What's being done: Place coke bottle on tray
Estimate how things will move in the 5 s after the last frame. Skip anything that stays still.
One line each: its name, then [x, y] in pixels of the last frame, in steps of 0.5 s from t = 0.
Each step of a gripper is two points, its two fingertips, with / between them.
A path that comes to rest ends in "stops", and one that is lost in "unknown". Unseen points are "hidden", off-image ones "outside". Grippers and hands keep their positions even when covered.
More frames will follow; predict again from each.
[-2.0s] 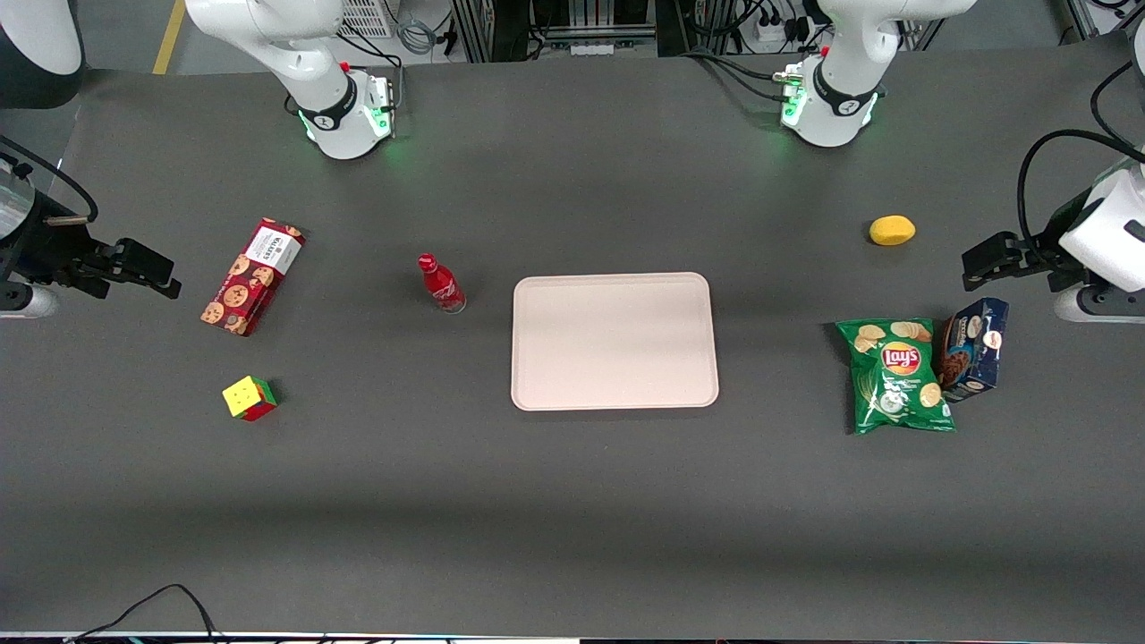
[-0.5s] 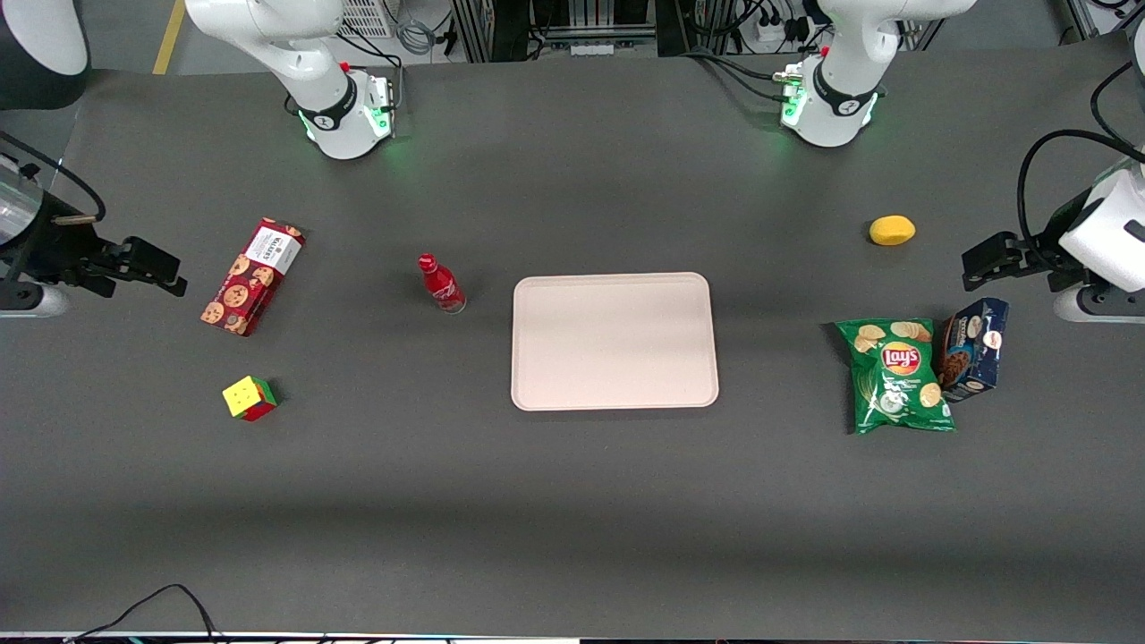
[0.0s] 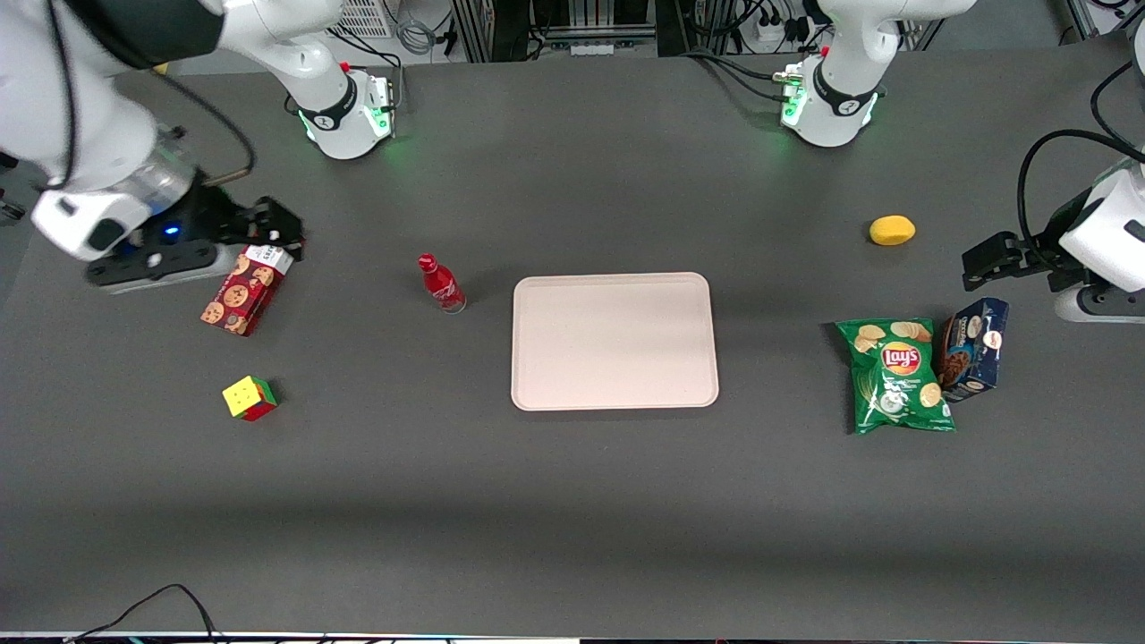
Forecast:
red coke bottle: [442, 283] [442, 283] [442, 283] [442, 283] [442, 283] [442, 283] [442, 283] [442, 283] [434, 275] [427, 267] [419, 260]
gripper: [228, 269]/[296, 256] [323, 226]/[390, 212] [373, 270]/[430, 257] [393, 274]/[444, 263] [406, 265]/[456, 257] [413, 274]/[461, 266] [411, 271]/[459, 264] [413, 271]/[457, 265] [424, 273]/[446, 270] [423, 271]/[446, 268] [396, 238]/[424, 234]

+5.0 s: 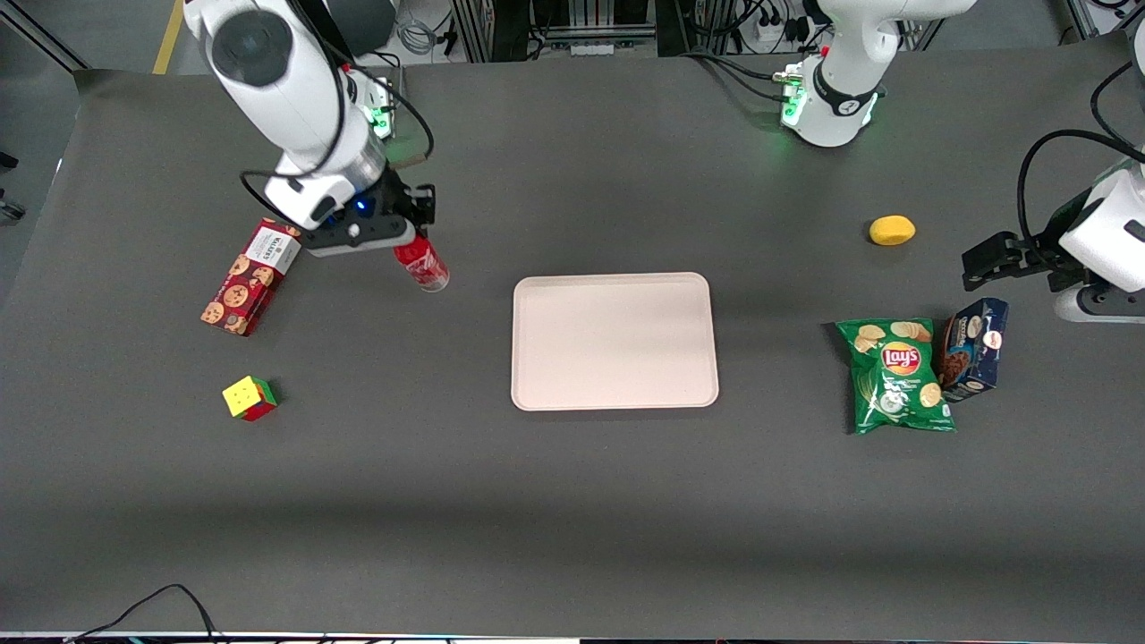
red coke bottle: [419, 259] [466, 281] [513, 302] [534, 335] [537, 344] stops
gripper: [394, 237]/[423, 233] [404, 224]/[434, 220] [493, 263]/[522, 259] [518, 322]/[543, 318] [522, 335]/[547, 331] [522, 337]/[546, 333] [519, 337]/[549, 332] [508, 338]/[560, 330] [488, 335]/[545, 328] [304, 273]/[379, 261] [178, 288]/[244, 293]

